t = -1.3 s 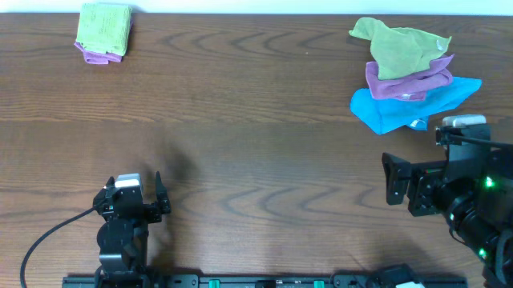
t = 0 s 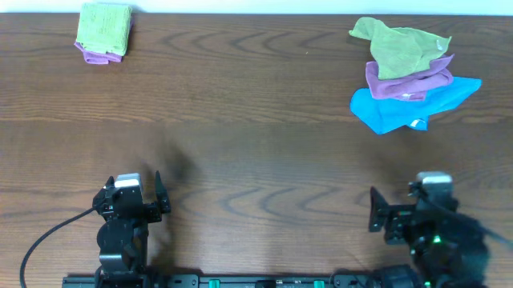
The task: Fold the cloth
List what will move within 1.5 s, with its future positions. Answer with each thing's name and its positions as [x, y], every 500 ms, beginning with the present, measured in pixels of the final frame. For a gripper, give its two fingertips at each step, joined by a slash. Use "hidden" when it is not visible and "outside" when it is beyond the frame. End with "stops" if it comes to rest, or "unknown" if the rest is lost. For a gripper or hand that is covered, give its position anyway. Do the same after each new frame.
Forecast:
robot's right gripper: [371, 190]/[419, 188] [359, 205]/[402, 204] [353, 201]/[393, 200] [353, 200]/[393, 199]

